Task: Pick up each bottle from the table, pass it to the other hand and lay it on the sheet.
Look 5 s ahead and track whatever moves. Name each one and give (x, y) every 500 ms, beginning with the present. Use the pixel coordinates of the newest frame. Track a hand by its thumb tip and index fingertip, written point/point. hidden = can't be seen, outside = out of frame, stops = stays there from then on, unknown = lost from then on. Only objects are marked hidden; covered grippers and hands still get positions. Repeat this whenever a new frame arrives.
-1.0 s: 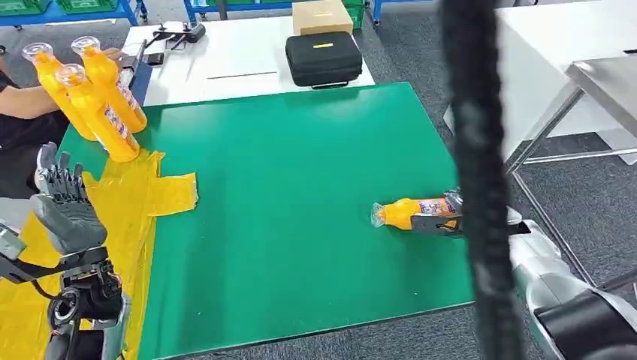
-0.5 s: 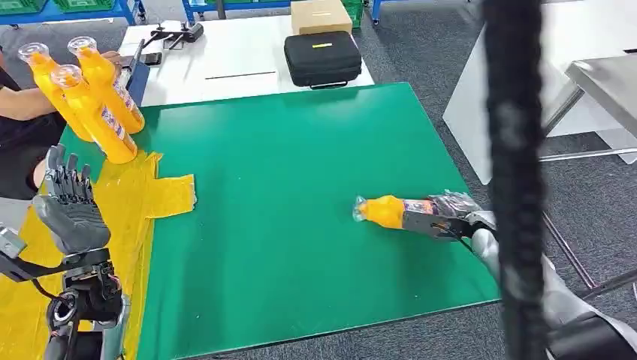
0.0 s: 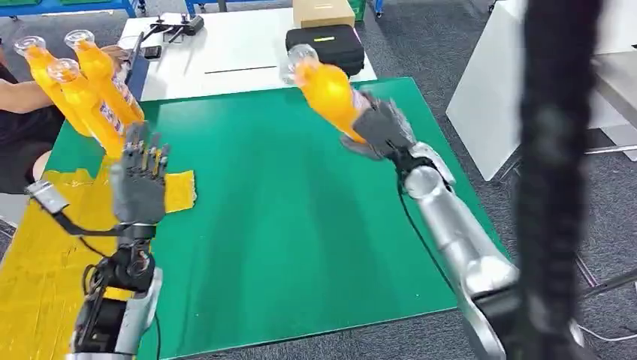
orange detergent bottle: (333, 97) (275, 110) (217, 123) (182, 139) (163, 157) (165, 163) (165, 164) (153, 161) (110, 154) (114, 171) (130, 194)
left robot hand: (116, 170)/(135, 125) (156, 168)/(145, 128) (196, 165)/(155, 131) (205, 166)/(159, 130) (193, 169)/(158, 125) (191, 168)/(162, 129) (186, 167)/(159, 141) (179, 165)/(148, 142) (147, 153)/(99, 142) (147, 170)/(111, 156) (156, 194)/(139, 174)
right robot hand: (343, 140)/(362, 93) (295, 155)/(310, 107) (247, 169)/(258, 121) (221, 179)/(226, 132) (209, 185)/(208, 142) (211, 188)/(208, 148) (213, 190)/(208, 148) (221, 191)/(212, 139) (254, 164)/(259, 119) (282, 143)/(287, 100) (309, 123)/(309, 81)

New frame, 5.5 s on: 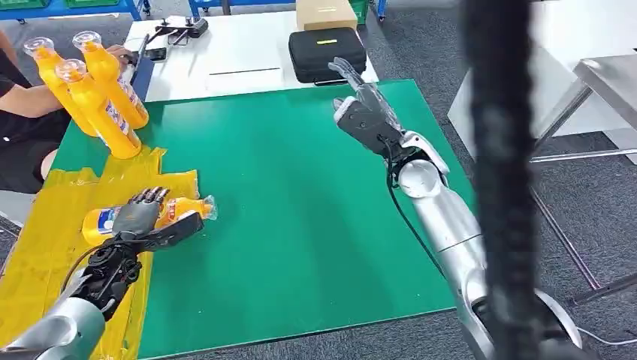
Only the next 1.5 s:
left robot hand: (165, 219)/(166, 191) (122, 187)/(123, 155) (78, 156)/(80, 119) (52, 137)/(55, 97)
right robot hand: (336, 102)/(331, 63) (338, 109)/(336, 64) (340, 115)/(340, 65) (341, 119)/(342, 66)

